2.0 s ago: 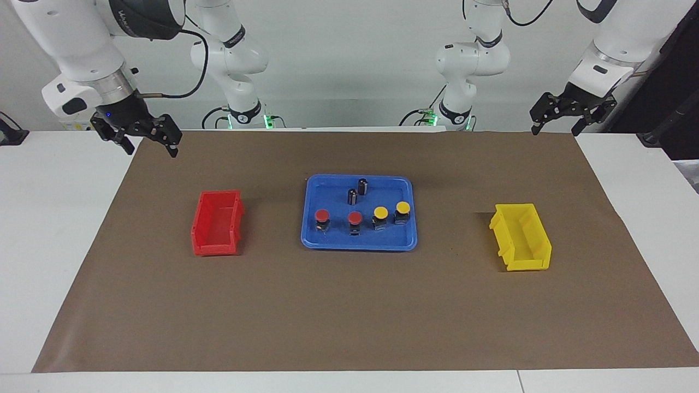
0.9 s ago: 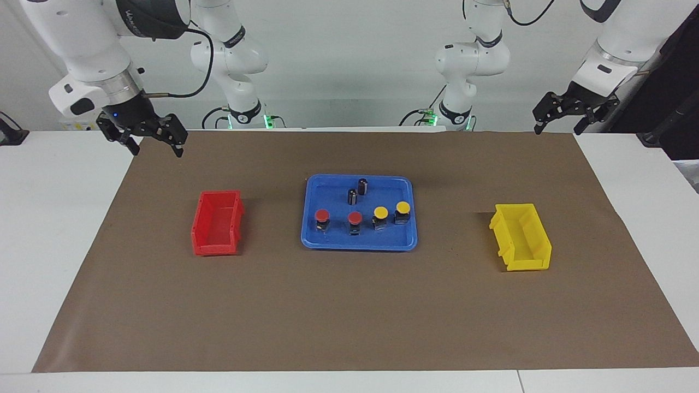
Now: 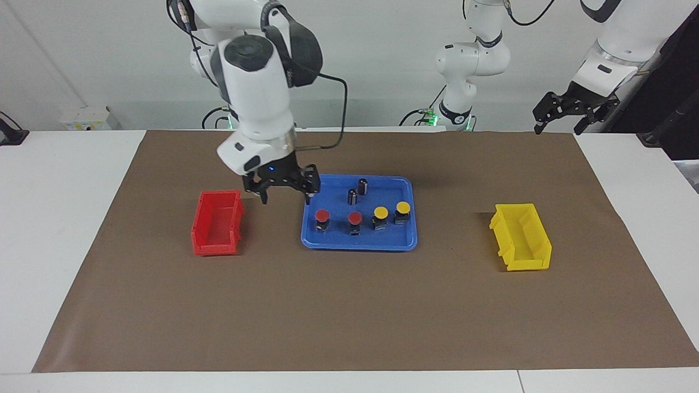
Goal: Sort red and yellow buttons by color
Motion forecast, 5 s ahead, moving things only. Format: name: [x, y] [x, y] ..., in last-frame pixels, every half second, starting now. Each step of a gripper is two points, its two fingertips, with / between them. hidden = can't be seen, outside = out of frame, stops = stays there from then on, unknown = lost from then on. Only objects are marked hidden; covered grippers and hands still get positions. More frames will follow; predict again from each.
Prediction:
red push button: [322, 221] [322, 221] [322, 221] [323, 222] [269, 210] [208, 207] [218, 210] stops
yellow push button: [402, 213] [402, 213] [402, 213] [402, 213] [402, 213] [402, 213] [404, 211] [424, 193] [531, 194] [538, 223] [526, 228]
robot's left gripper: [539, 131]/[577, 131] [538, 131]/[576, 131] [539, 131]/[577, 131] [539, 132]/[577, 132] [453, 172]/[486, 170] [392, 207]/[417, 204] [394, 211]/[409, 209] [412, 193]/[426, 190] [532, 187]/[547, 186] [538, 218]/[552, 218] [523, 225]/[536, 224]
robot's right gripper: [267, 202]/[306, 202] [308, 221]/[340, 221] [311, 219]/[337, 220] [316, 220]/[330, 220] [251, 205]/[267, 205] [196, 208]/[211, 206] [210, 208]/[224, 207] [215, 211]/[229, 209] [203, 205]/[228, 201] [244, 210]/[273, 207] [339, 219]/[365, 218]

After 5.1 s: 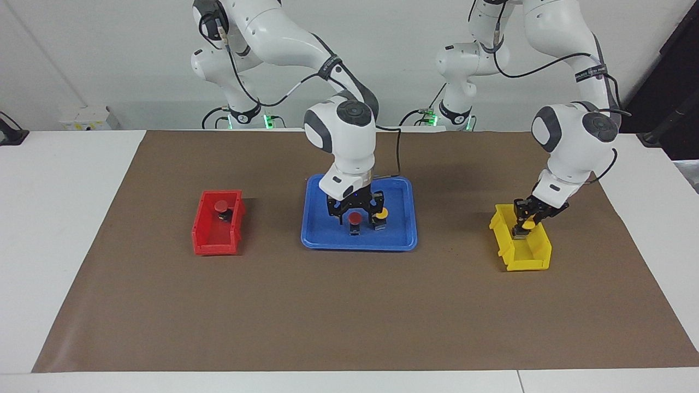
red push button: [355, 224] [355, 224] [354, 224] [347, 224] [220, 219] [208, 229] [215, 226] stops
yellow push button: [380, 218] [380, 218] [380, 218] [380, 218] [380, 218] [380, 218] [387, 216] [472, 214] [540, 226] [533, 243] [528, 250]
robot's left gripper: [522, 224]/[535, 224] [516, 223]/[529, 222] [516, 223]/[540, 222] [512, 207]/[547, 204] [380, 198]/[411, 193] [363, 215]/[391, 210] [373, 217]/[386, 214] [474, 202]/[489, 200] [543, 223]/[557, 222] [527, 238]/[540, 238] [521, 248]/[537, 247]
robot's right gripper: [341, 222]/[368, 221] [342, 224]/[367, 223] [341, 222]/[363, 221] [341, 223]/[354, 222] [208, 216]/[224, 215] [199, 227]/[214, 225] [205, 225]/[219, 223] [207, 226]/[222, 224] [196, 224]/[221, 220] [151, 182]/[191, 180] [122, 140]/[163, 141]

